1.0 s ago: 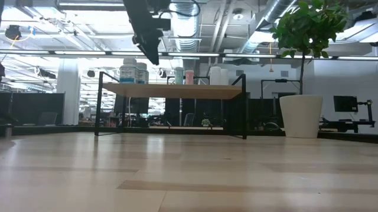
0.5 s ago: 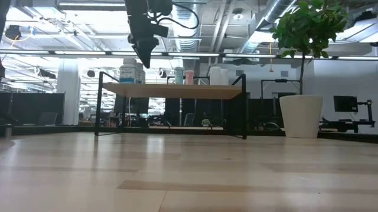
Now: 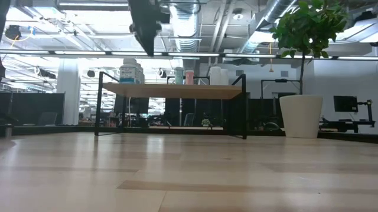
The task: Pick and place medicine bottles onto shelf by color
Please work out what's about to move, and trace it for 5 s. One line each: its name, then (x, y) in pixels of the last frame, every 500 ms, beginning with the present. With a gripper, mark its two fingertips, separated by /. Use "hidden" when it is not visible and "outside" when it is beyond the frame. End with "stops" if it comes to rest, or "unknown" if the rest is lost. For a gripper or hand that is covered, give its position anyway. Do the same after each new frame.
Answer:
robot's left gripper: (150, 57)/(151, 58) (123, 15)/(124, 13) (101, 5)/outside (94, 10)/(92, 3) (100, 28)/(98, 22) (101, 41)/(99, 36) (101, 54)/(98, 50) stops
robot's right gripper: outside outside outside (294, 9)/(294, 9) (308, 32)/(308, 32) (309, 45)/(308, 46) (309, 47)/(308, 48) stops

